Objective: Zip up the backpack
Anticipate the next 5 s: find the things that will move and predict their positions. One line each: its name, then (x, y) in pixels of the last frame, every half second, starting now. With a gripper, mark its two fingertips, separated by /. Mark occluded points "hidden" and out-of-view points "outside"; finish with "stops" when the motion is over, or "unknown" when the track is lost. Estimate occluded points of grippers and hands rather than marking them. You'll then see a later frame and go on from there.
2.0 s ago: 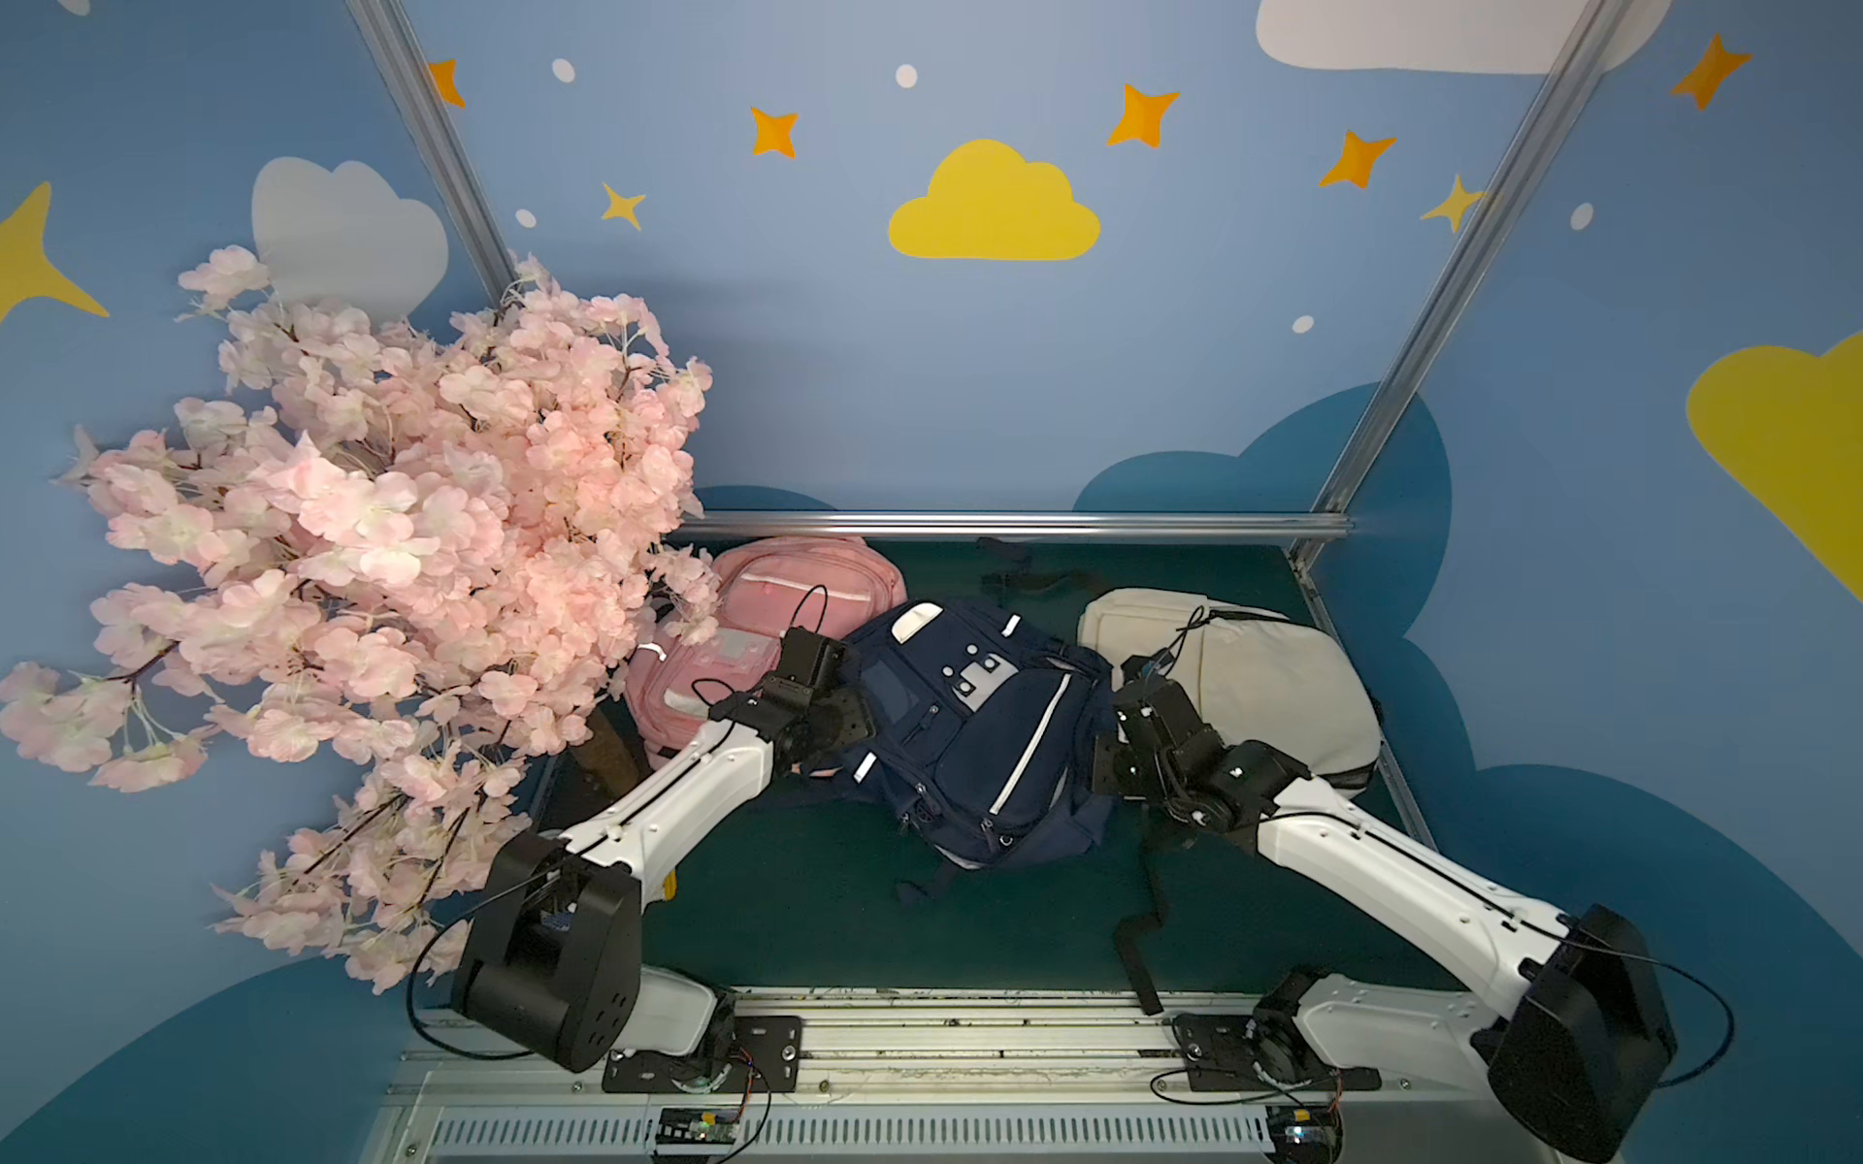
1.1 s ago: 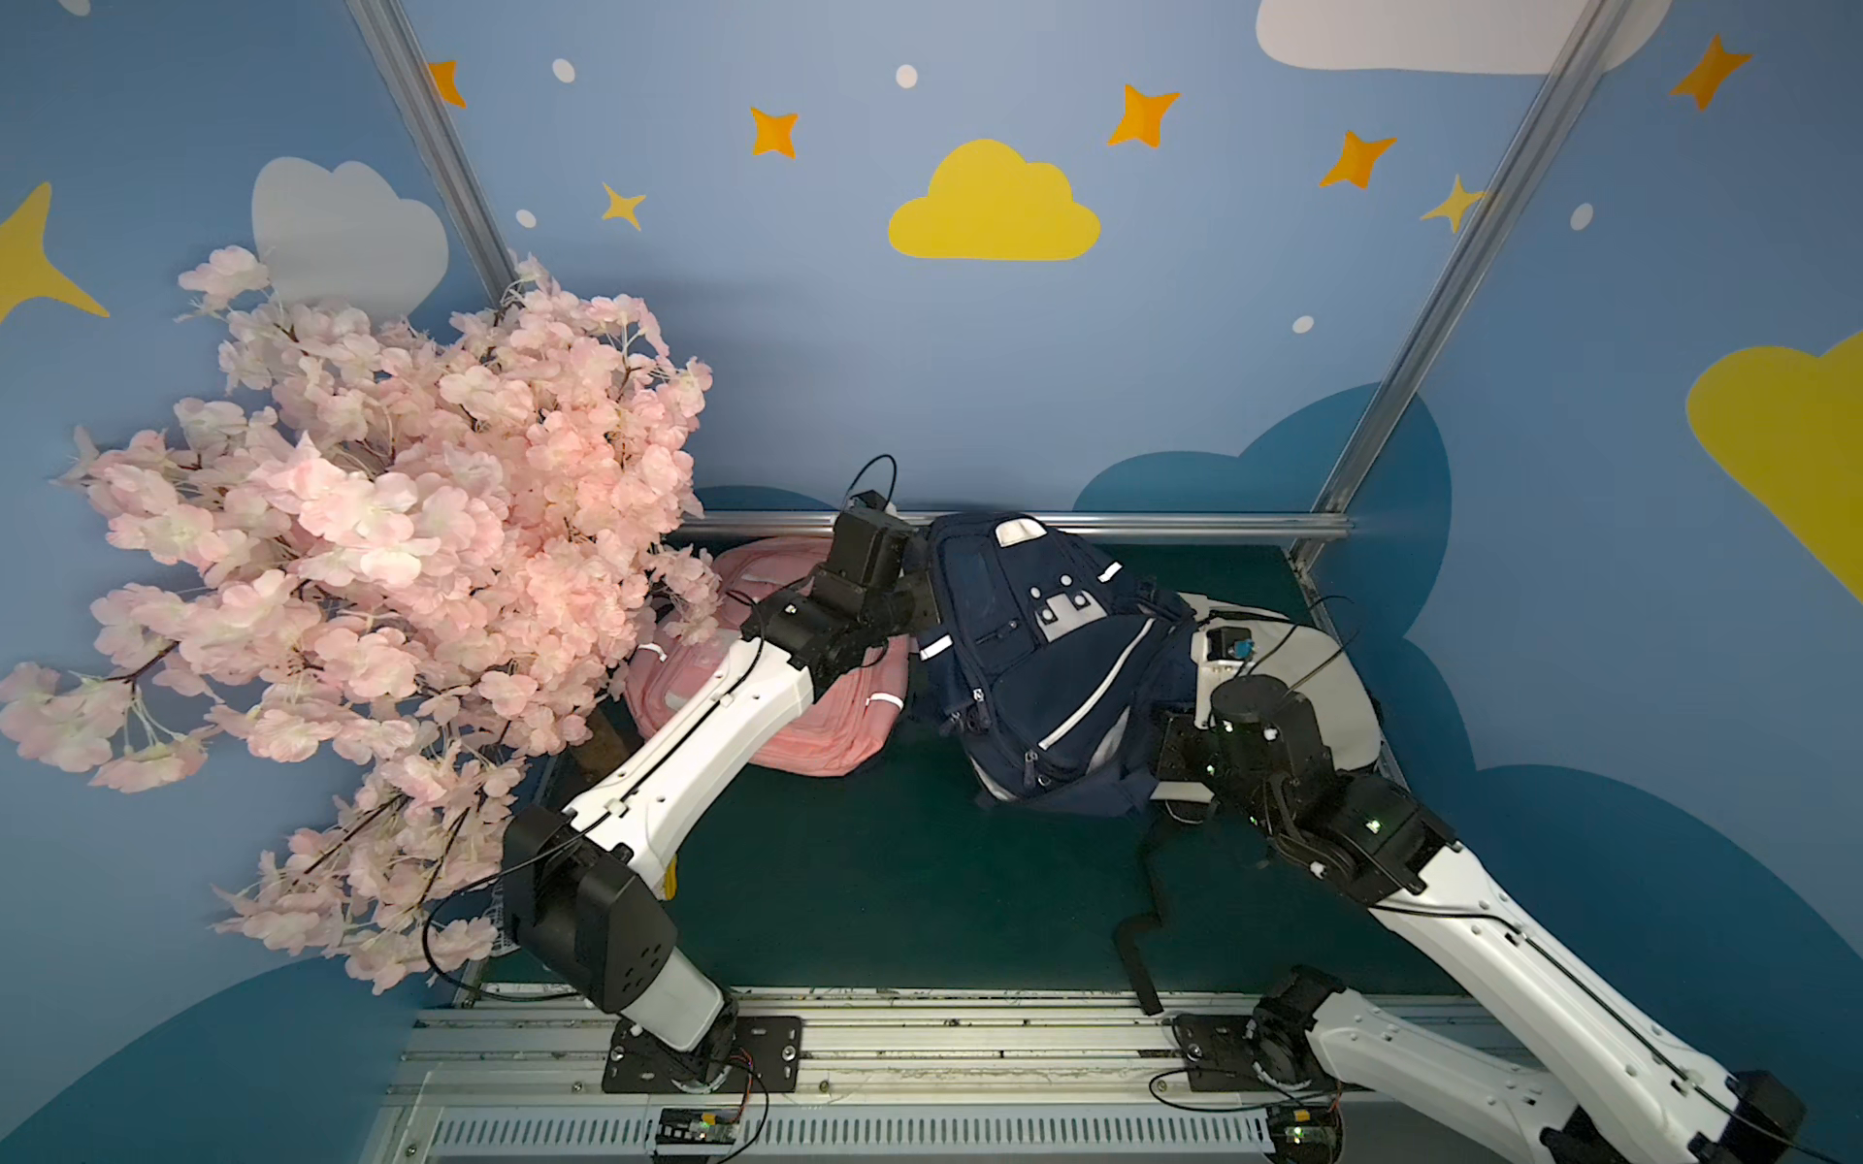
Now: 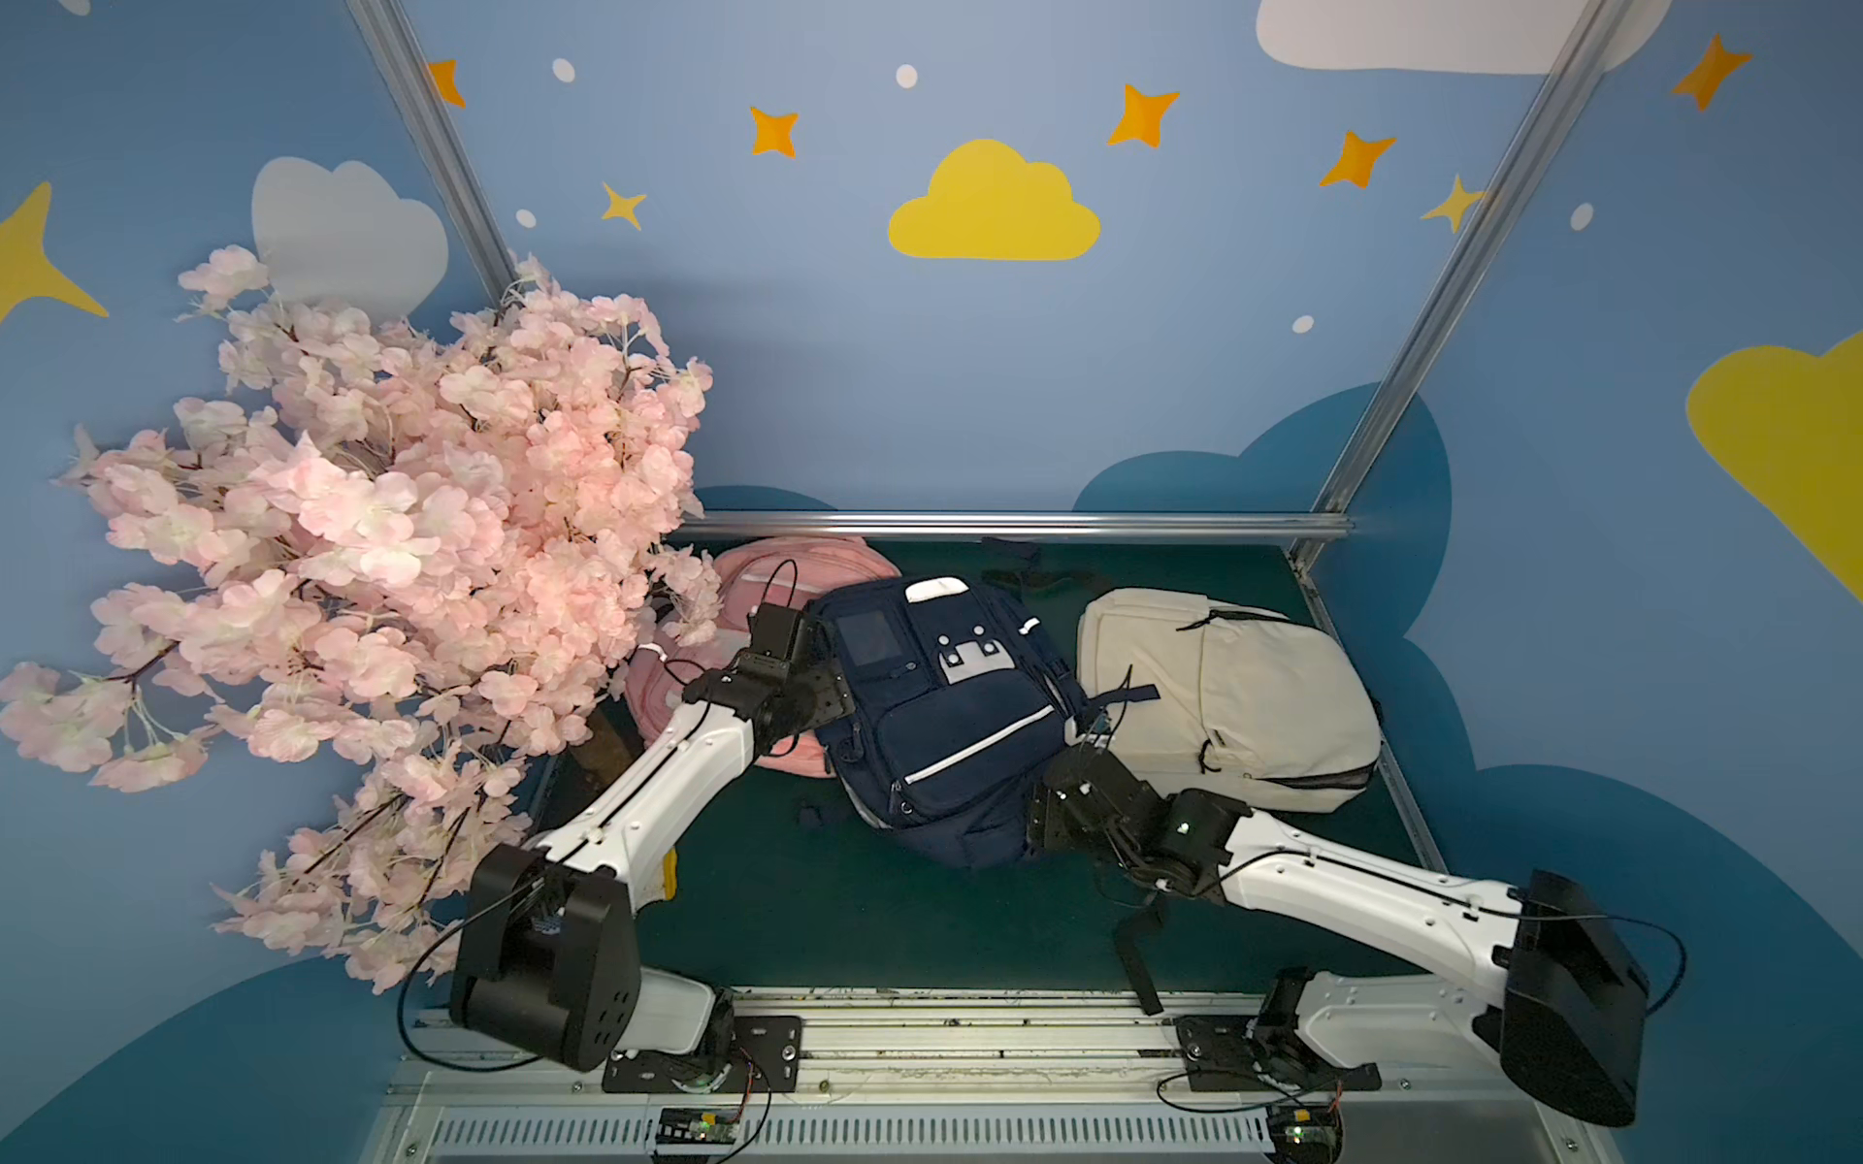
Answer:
robot's left gripper: (785, 710)/(840, 689) (840, 771)/(873, 759) (826, 755)/(864, 743) (860, 764)/(889, 756) (876, 759)/(879, 758) (871, 712)/(872, 712) (876, 738)/(877, 738) (891, 732)/(892, 731) stops
robot's right gripper: (1026, 798)/(1080, 801) (1015, 764)/(1057, 763) (1000, 834)/(1030, 828) (1000, 833)/(1031, 827) (1009, 817)/(1037, 815) (1002, 775)/(1031, 774) (998, 739)/(1030, 734) (922, 801)/(941, 797) (894, 796)/(909, 793) (883, 777)/(906, 774) (895, 771)/(908, 770)

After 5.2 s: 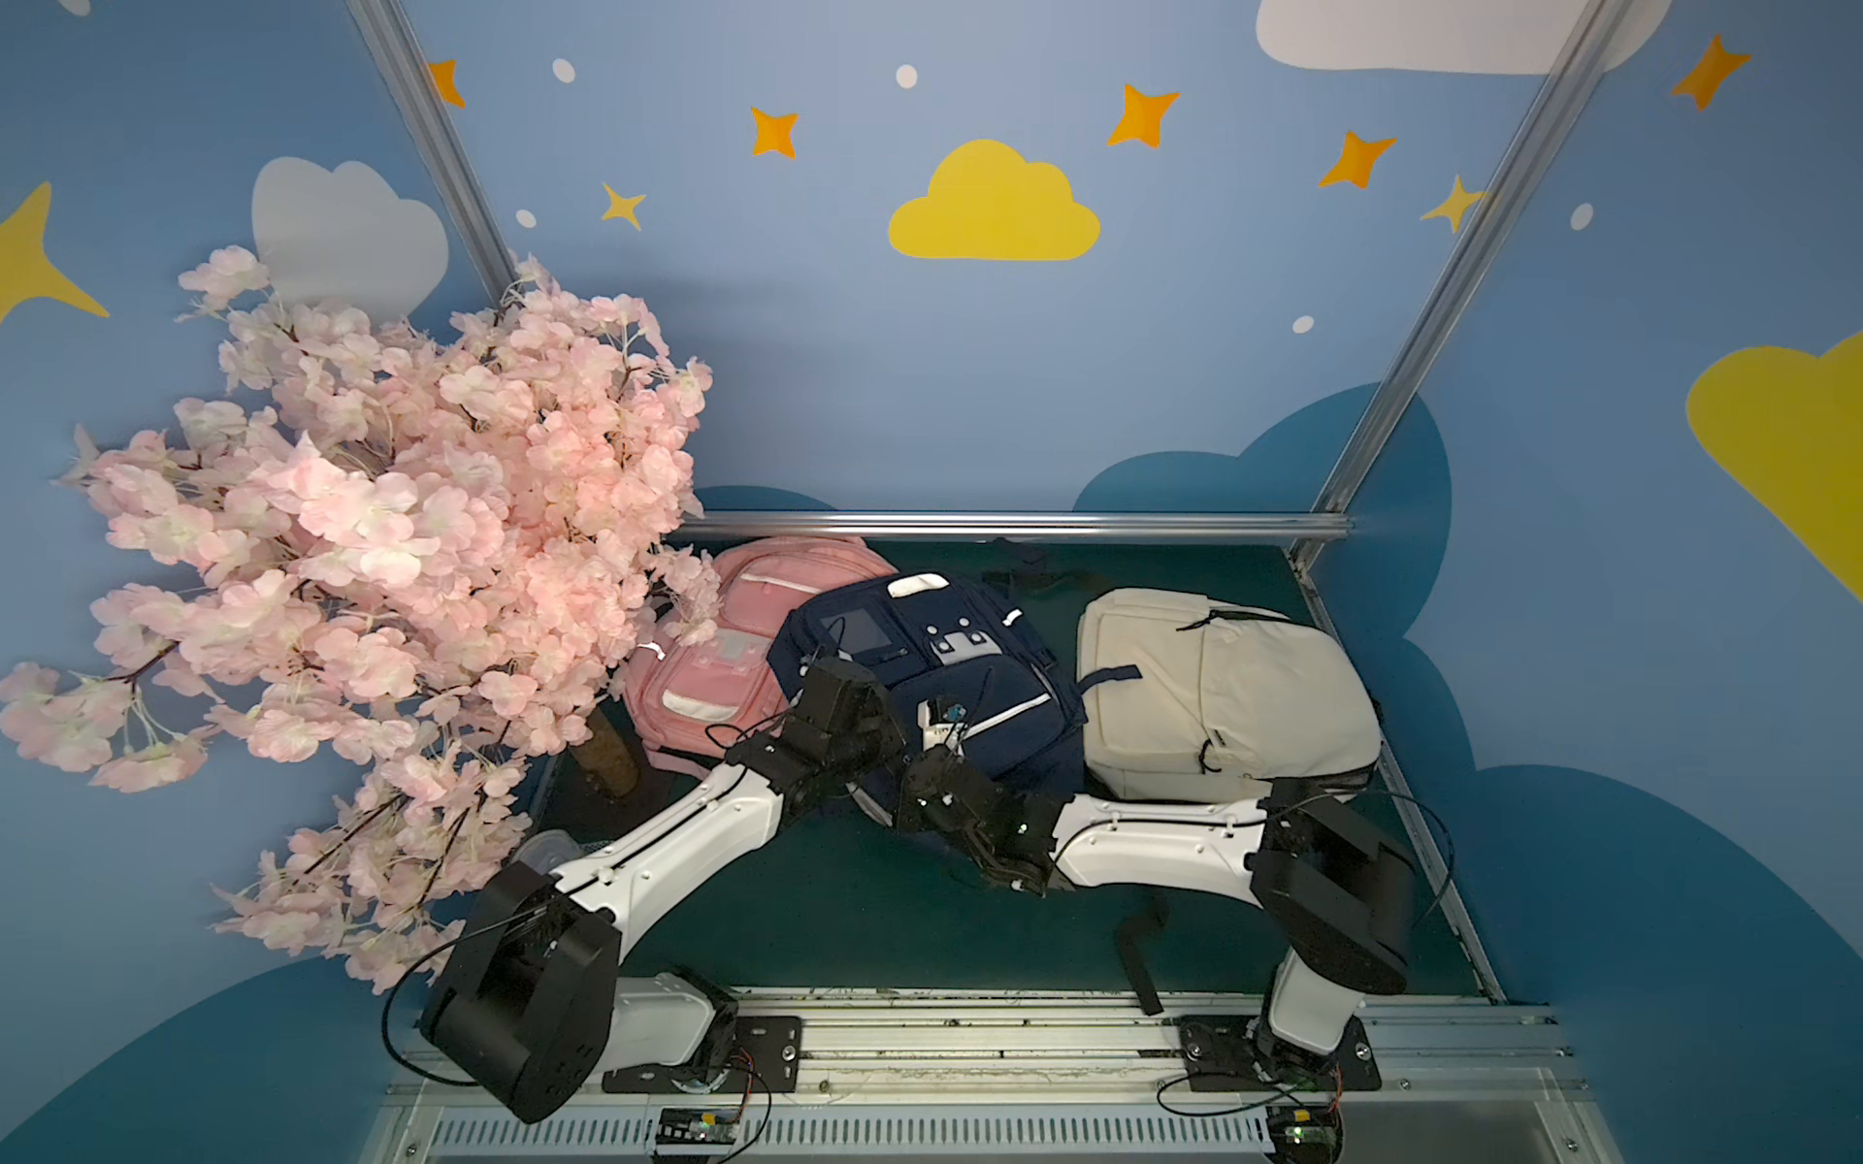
navy blue backpack: (929, 710) (929, 713) (929, 713) (926, 718) (926, 723) (926, 729) (921, 739) (918, 751) stops
robot's left gripper: (900, 723)/(901, 722) (898, 721)/(899, 720) (892, 722)/(893, 721) (870, 750)/(907, 730) (886, 801)/(919, 783) (894, 794)/(898, 792) (857, 801)/(874, 790) (860, 833)/(884, 815) (855, 813)/(856, 812) (824, 805)/(859, 789) (910, 789)/(958, 815)
robot's right gripper: (903, 769)/(908, 769) (929, 787)/(930, 787) (992, 796)/(993, 796) (970, 809)/(971, 809) (952, 824)/(953, 823) (961, 822)/(961, 821) (979, 813)/(979, 813) (953, 838)/(954, 838) (974, 826)/(974, 826) (999, 818)/(1000, 817) (994, 808)/(994, 808)

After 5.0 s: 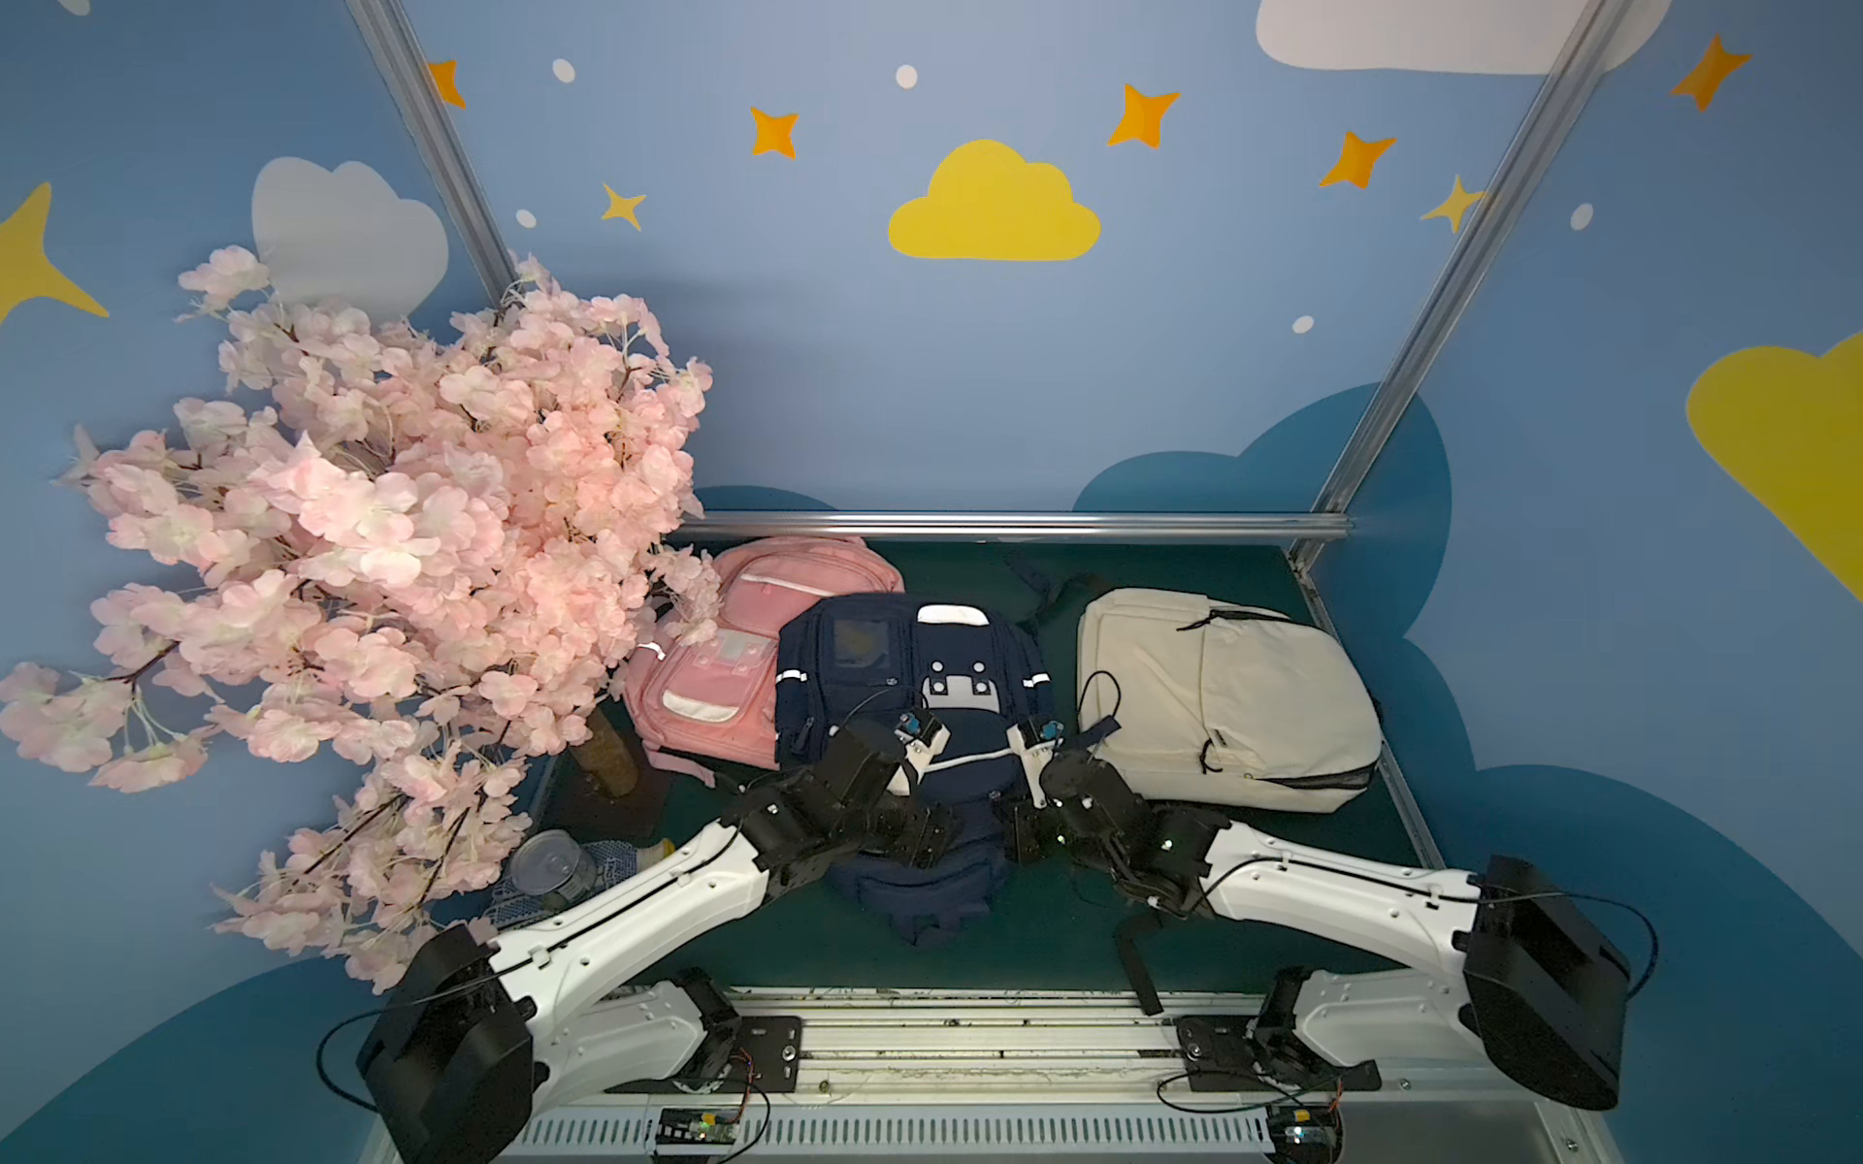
navy blue backpack: (914, 760) (914, 760) (909, 762) (903, 765) (894, 773) (897, 774) (897, 774) (901, 760) (909, 730) (917, 702) (918, 714)
robot's left gripper: (915, 792)/(962, 819) (949, 785)/(969, 802) (955, 801)/(956, 802) (946, 804)/(947, 806) (949, 811)/(951, 812) (924, 780)/(965, 811) (797, 729)/(852, 721) (781, 716)/(822, 706) (806, 696)/(809, 695) (810, 720)/(813, 718) (842, 809)/(844, 807)
robot's right gripper: (994, 807)/(994, 807) (994, 807)/(995, 807) (1010, 800)/(1010, 800) (1017, 773)/(1018, 773) (1011, 764)/(1012, 764) (1030, 741)/(1061, 743) (1024, 828)/(1056, 831) (989, 836)/(1021, 845) (1016, 822)/(1017, 822) (1074, 687)/(1075, 688) (1022, 652)/(1054, 653)

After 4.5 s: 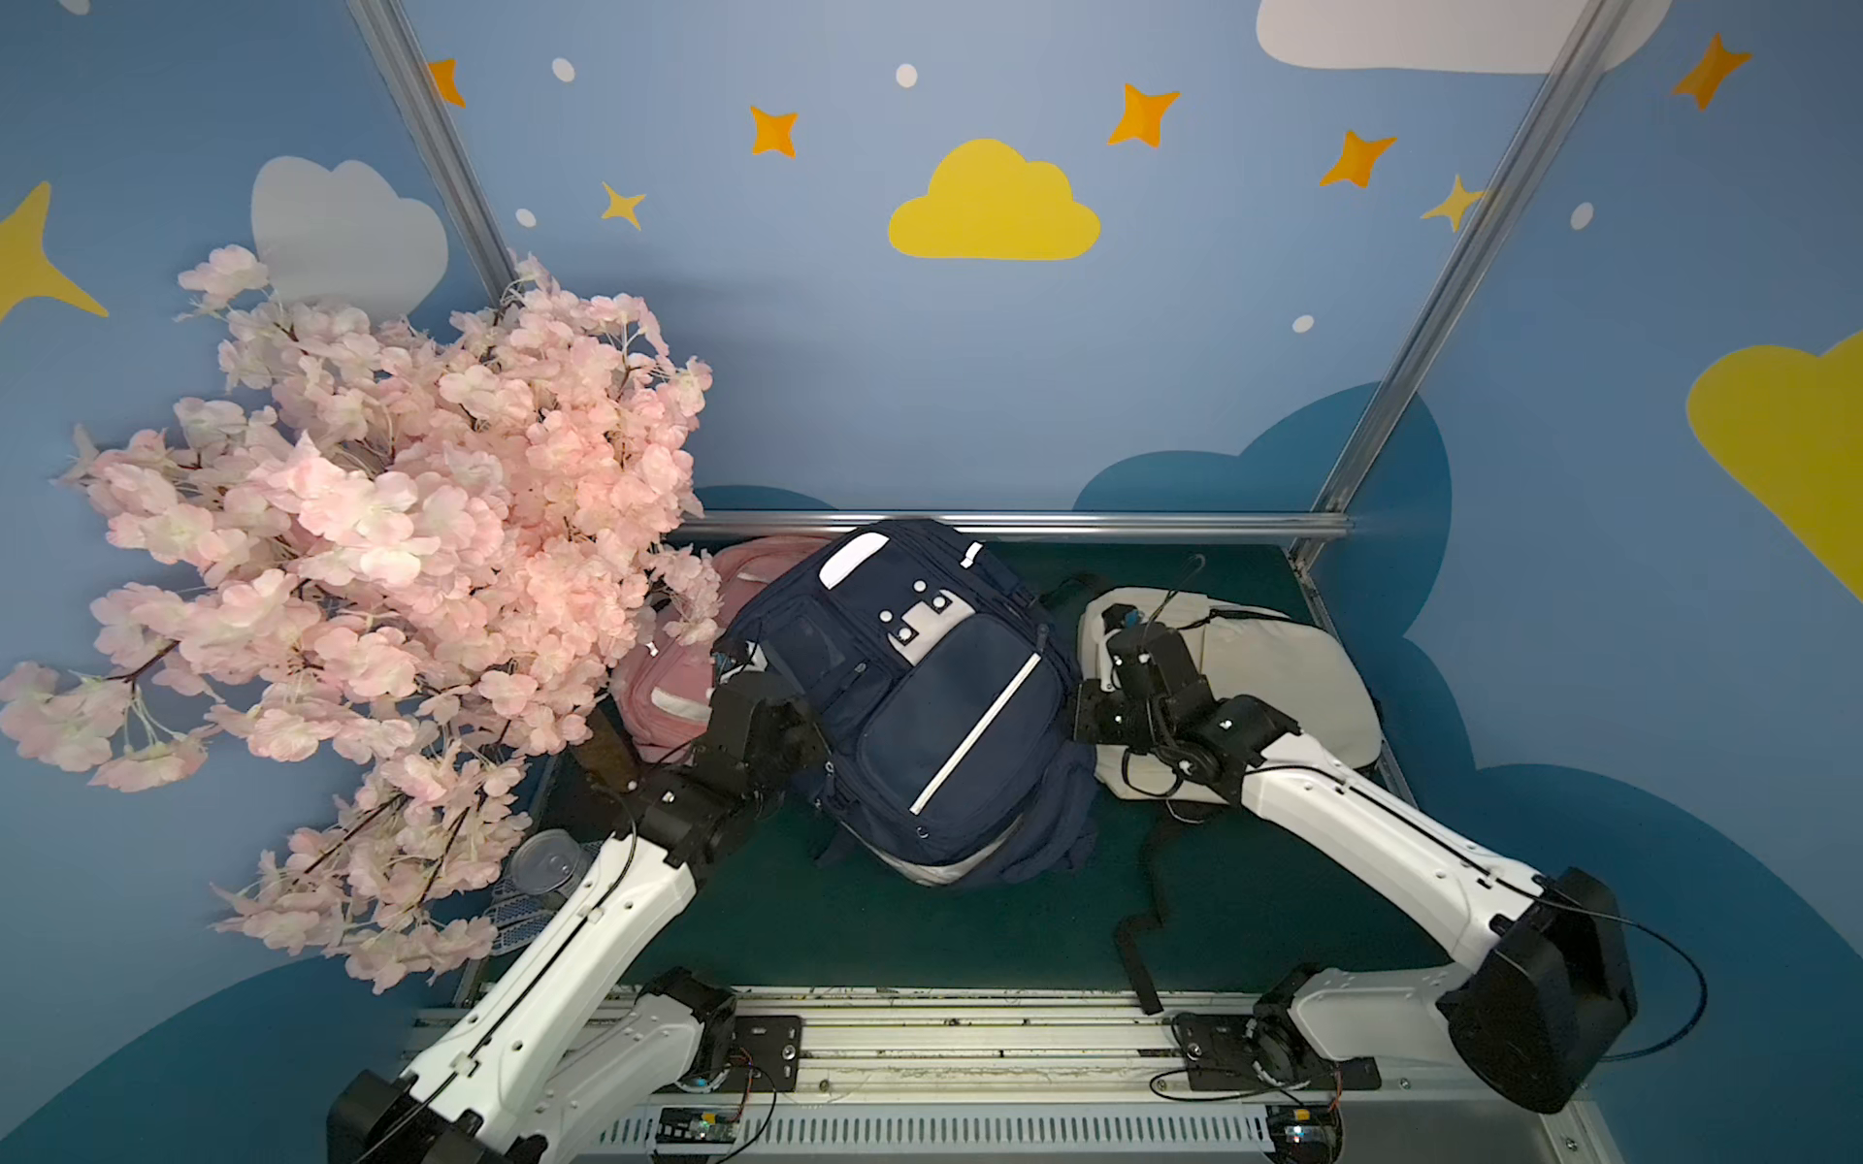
robot's left gripper: (806, 714)/(809, 713) (841, 807)/(844, 805) (845, 806)/(848, 804) (846, 799)/(849, 797) (848, 804)/(850, 801) (847, 777)/(850, 775) (847, 720)/(849, 718) (828, 775)/(861, 748) (870, 786)/(880, 778) (864, 770)/(868, 767) (857, 778)/(882, 759)
robot's right gripper: (1071, 698)/(1072, 698) (1024, 657)/(1052, 657) (922, 786)/(954, 774) (883, 863)/(905, 859) (875, 853)/(888, 851) (897, 841)/(898, 840) (947, 835)/(948, 834) (908, 835)/(909, 835) (890, 846)/(891, 846) (915, 845)/(916, 844) (910, 841)/(911, 840)

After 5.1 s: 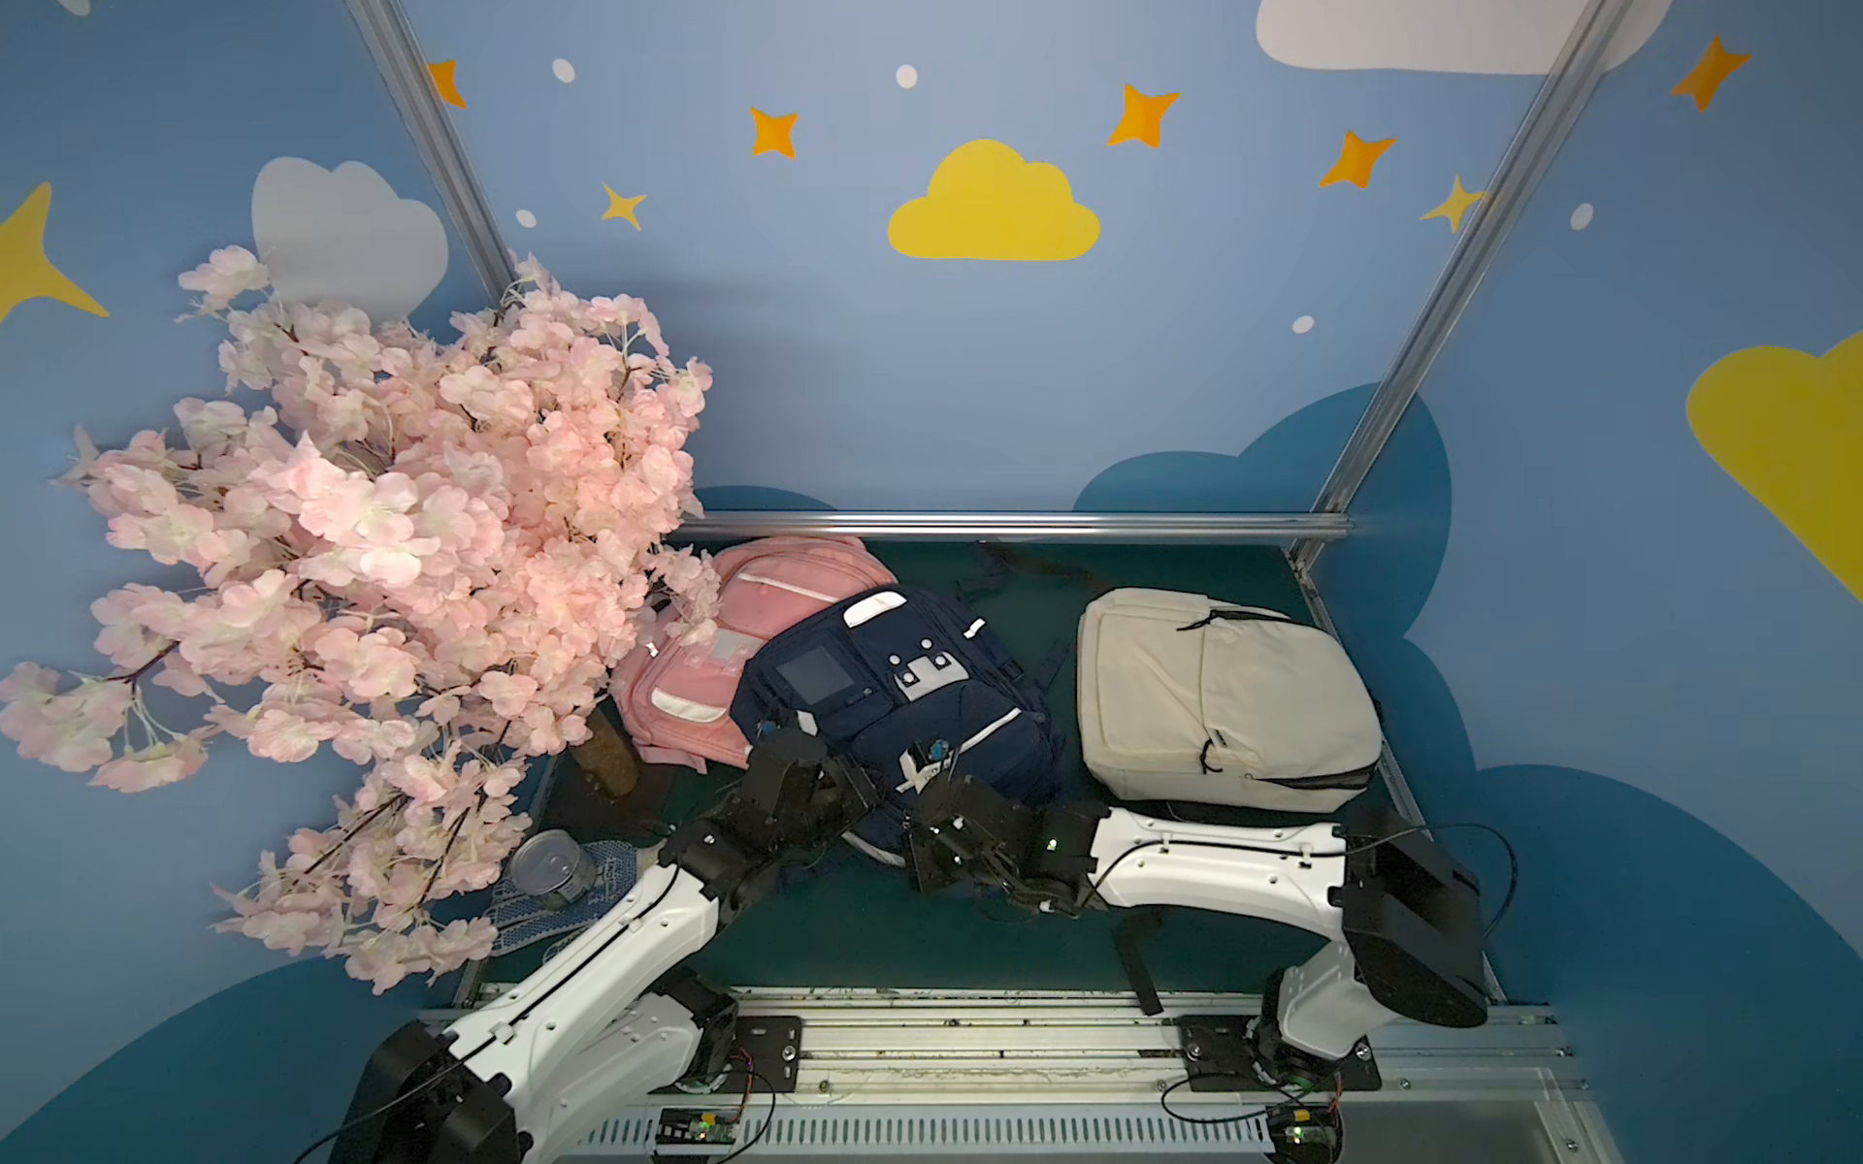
robot's left gripper: (862, 787)/(885, 769) (879, 784)/(883, 781) (884, 772)/(887, 769) (889, 775)/(892, 772) (892, 762)/(895, 759) (878, 799)/(910, 782) (889, 853)/(912, 836) (888, 828)/(908, 813) (891, 833)/(904, 823) (890, 837)/(894, 835) (865, 804)/(891, 786)
robot's right gripper: (904, 842)/(905, 842) (912, 849)/(913, 849) (933, 833)/(934, 833) (933, 832)/(934, 832) (947, 821)/(947, 821) (943, 820)/(944, 820) (918, 815)/(919, 815) (925, 815)/(926, 815) (920, 823)/(921, 823) (931, 819)/(932, 818) (933, 831)/(934, 831)

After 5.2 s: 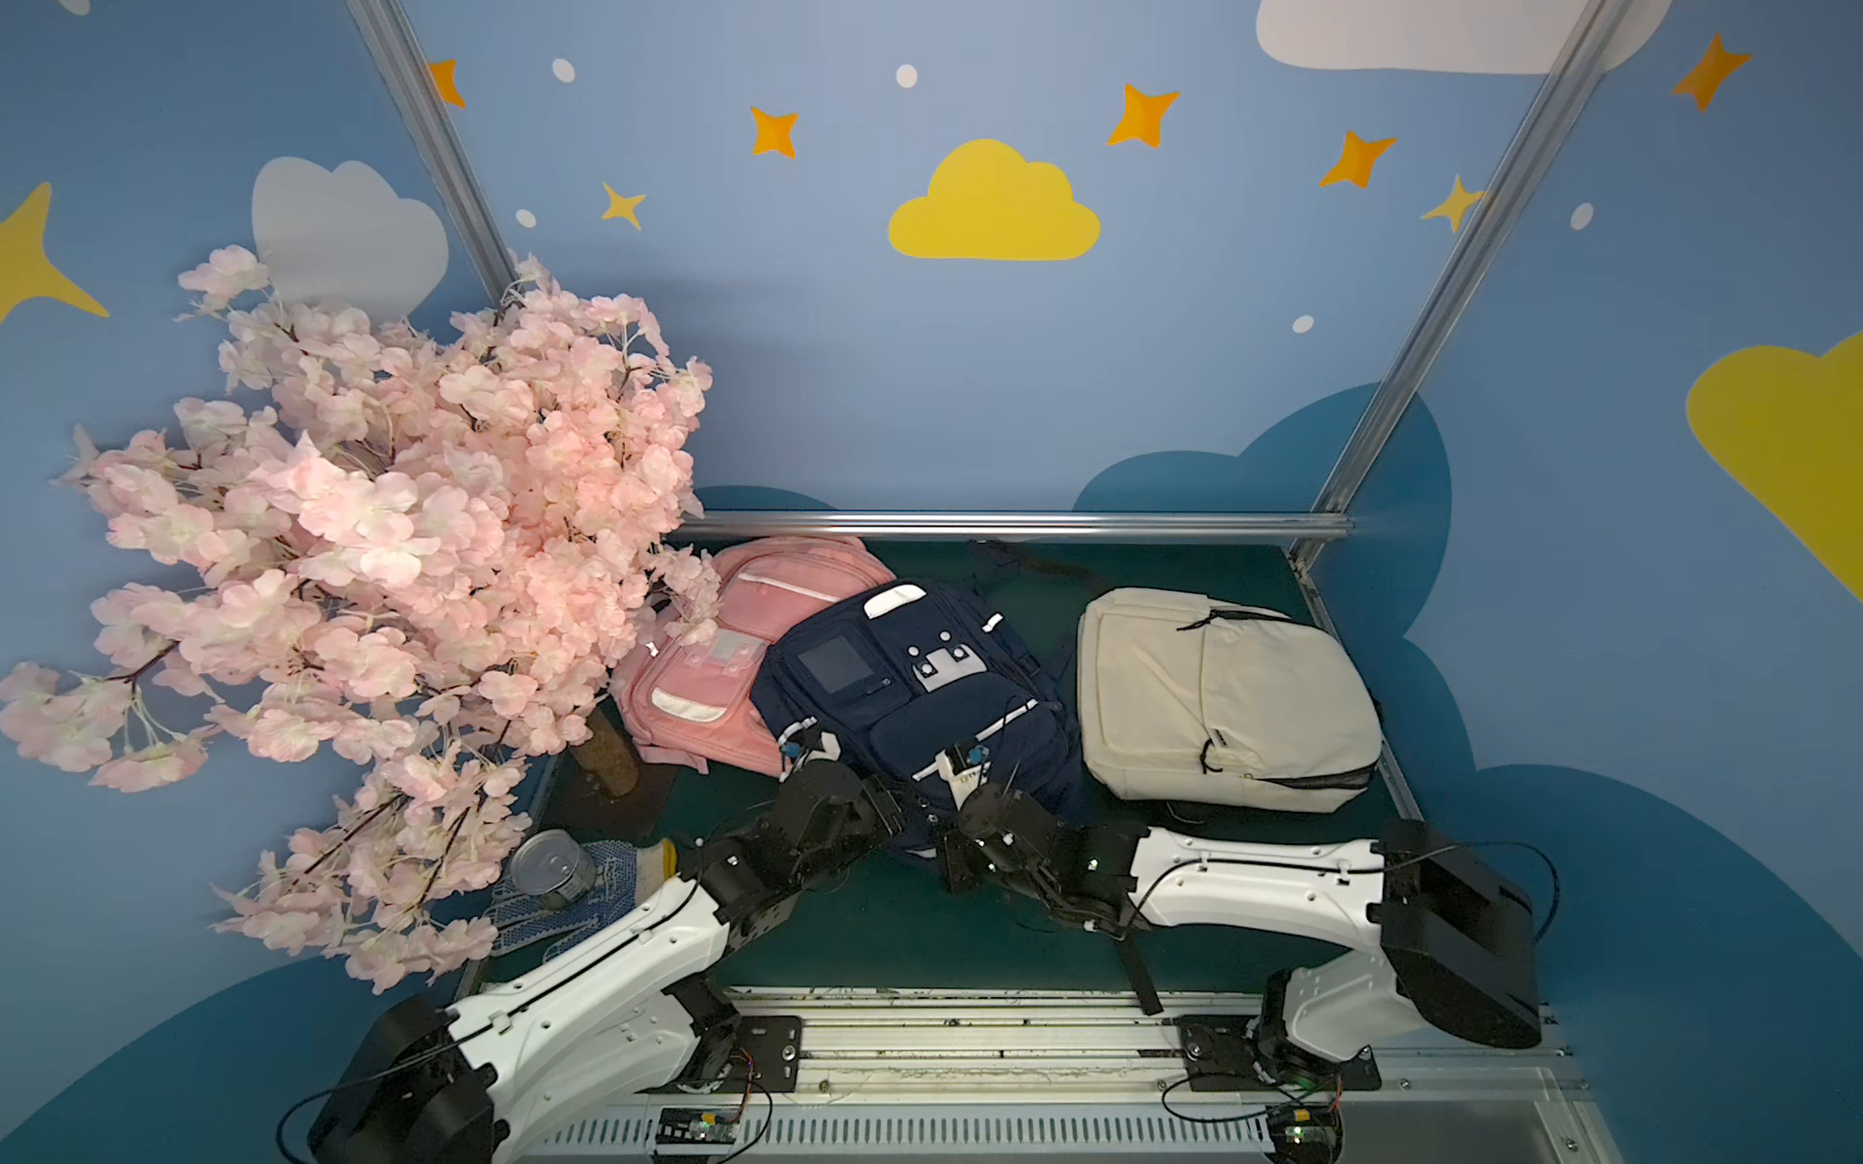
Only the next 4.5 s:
navy blue backpack: (917, 713) (918, 715) (917, 718) (910, 727) (904, 735) (902, 736) (902, 736) (899, 740) stops
robot's left gripper: (881, 809)/(909, 789) (910, 788)/(911, 787) (888, 775)/(890, 774) (842, 710)/(850, 705) (835, 794)/(869, 775) (866, 821)/(891, 804) (863, 809)/(864, 809) (842, 814)/(857, 801) (868, 840)/(894, 817) (869, 815)/(871, 813)
robot's right gripper: (930, 835)/(931, 835) (941, 835)/(942, 834) (1016, 805)/(1016, 805) (943, 805)/(943, 805) (903, 838)/(904, 838) (897, 844)/(898, 843) (910, 842)/(910, 842) (942, 832)/(943, 832) (905, 845)/(906, 844) (923, 847)/(923, 846)

